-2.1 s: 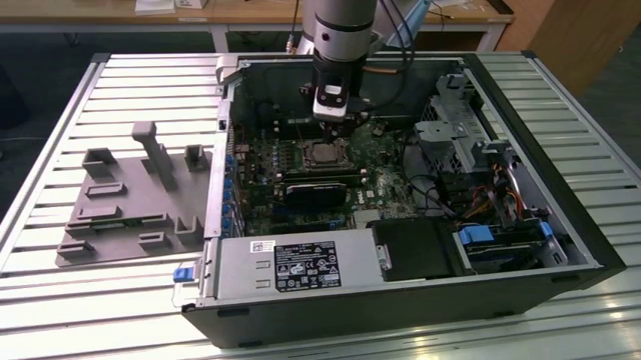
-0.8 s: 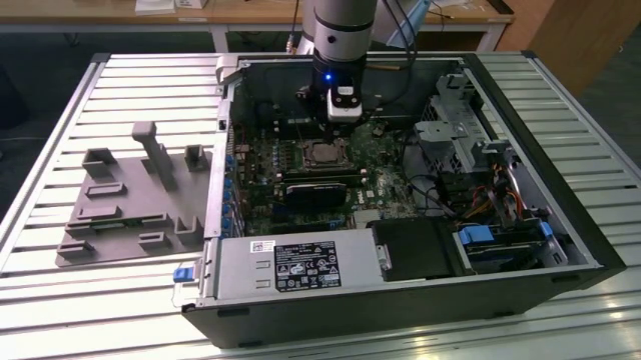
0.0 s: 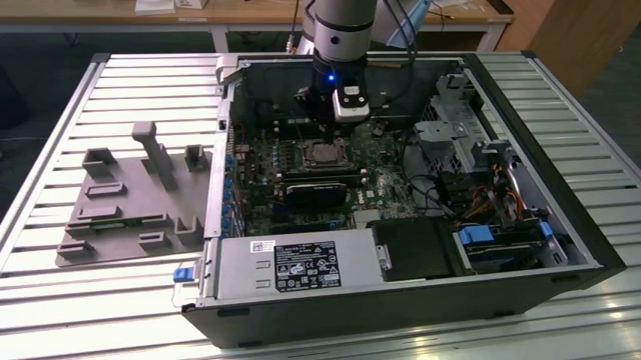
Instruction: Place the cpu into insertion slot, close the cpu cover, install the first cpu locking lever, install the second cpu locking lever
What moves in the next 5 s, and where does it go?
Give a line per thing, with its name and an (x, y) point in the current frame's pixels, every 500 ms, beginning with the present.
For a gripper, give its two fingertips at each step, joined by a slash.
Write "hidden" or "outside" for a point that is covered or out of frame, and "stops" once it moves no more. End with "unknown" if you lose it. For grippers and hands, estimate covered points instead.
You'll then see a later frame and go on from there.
gripper: (329, 145)/(329, 145) (329, 145)/(329, 145) (329, 145)/(329, 145) (330, 146)/(330, 146) (331, 145)/(330, 145) (331, 142)/(331, 142) (331, 138)/(331, 138) (332, 135)/(332, 135) stops

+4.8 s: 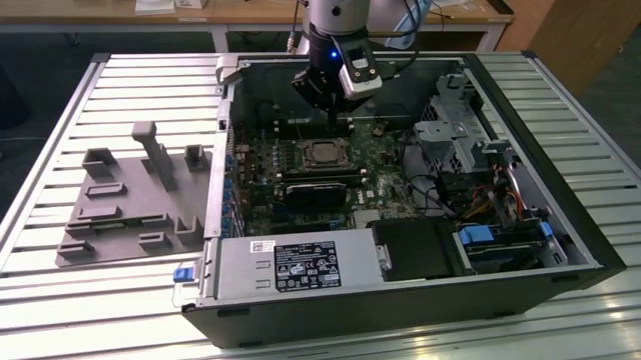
gripper: (332, 131)/(332, 131) (332, 131)/(332, 131) (330, 131)/(330, 131) (323, 131)/(323, 131) (315, 132)/(314, 132) (305, 132)/(305, 132) (300, 132)/(299, 132) (296, 133)/(296, 133) (294, 132)/(294, 132) (292, 129)/(292, 129) (289, 125)/(289, 125)

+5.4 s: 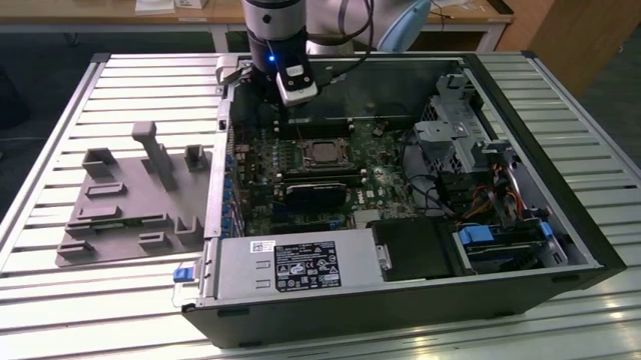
metal cpu locking lever: (298, 131) (298, 131) (298, 131) (298, 131) (300, 130) (301, 130) (303, 129) (305, 128) (310, 130) (319, 133) (319, 133)
gripper: (287, 123)/(287, 123) (287, 122)/(287, 122) (287, 120)/(286, 120) (286, 121)/(286, 121) (287, 122)/(287, 122) (288, 122)/(288, 122) (292, 122)/(292, 122) (301, 121)/(300, 121) (308, 121)/(308, 121) stops

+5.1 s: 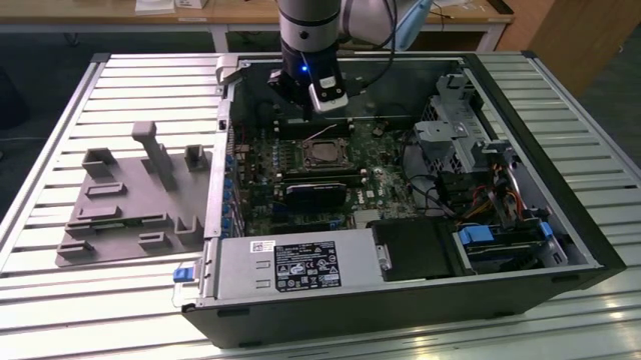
gripper: (309, 121)/(309, 121) (310, 121)/(310, 121) (316, 121)/(316, 121) (323, 120)/(323, 120) (327, 121)/(327, 121) (328, 125)/(328, 125) (329, 128)/(328, 128) stops

